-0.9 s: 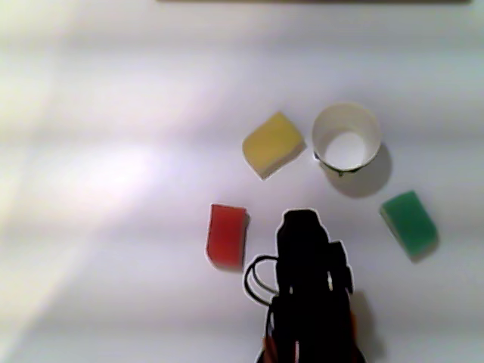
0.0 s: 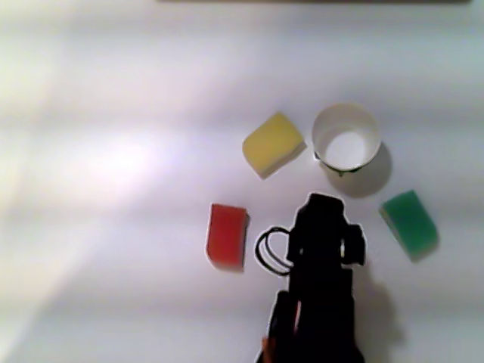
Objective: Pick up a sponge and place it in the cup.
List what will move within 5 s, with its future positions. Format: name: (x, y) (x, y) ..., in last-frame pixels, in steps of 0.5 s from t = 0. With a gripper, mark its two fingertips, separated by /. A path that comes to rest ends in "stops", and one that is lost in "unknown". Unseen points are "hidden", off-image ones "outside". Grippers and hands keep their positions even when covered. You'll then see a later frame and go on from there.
red sponge: (227, 237) (227, 237) (227, 237) (227, 237) (227, 237) (227, 237) (227, 237) hidden hidden (205, 230) (238, 141)
black robot gripper: (318, 219)/(324, 220) (259, 204)/(266, 202) (228, 205)/(242, 198) (216, 215)/(239, 203) (204, 226)/(236, 208) (202, 237)/(241, 216) (206, 246)/(246, 225) (212, 244)/(233, 232) (209, 241)/(223, 233) (203, 233)/(212, 227) (234, 144)/(244, 138)

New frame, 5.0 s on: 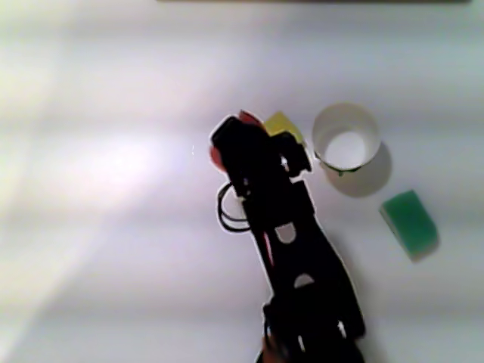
red sponge: (238, 141) (311, 110) (340, 85) (337, 99) hidden (341, 140) stops
black robot gripper: (234, 144)/(244, 138) (305, 110)/(315, 107) (334, 82)/(344, 81) (330, 98)/(341, 97) (325, 111)/(352, 110) (304, 118)/(317, 117) (301, 139)/(307, 139) (304, 156)/(309, 156) (307, 171)/(312, 171) (311, 192)/(317, 192) (313, 222)/(319, 222)

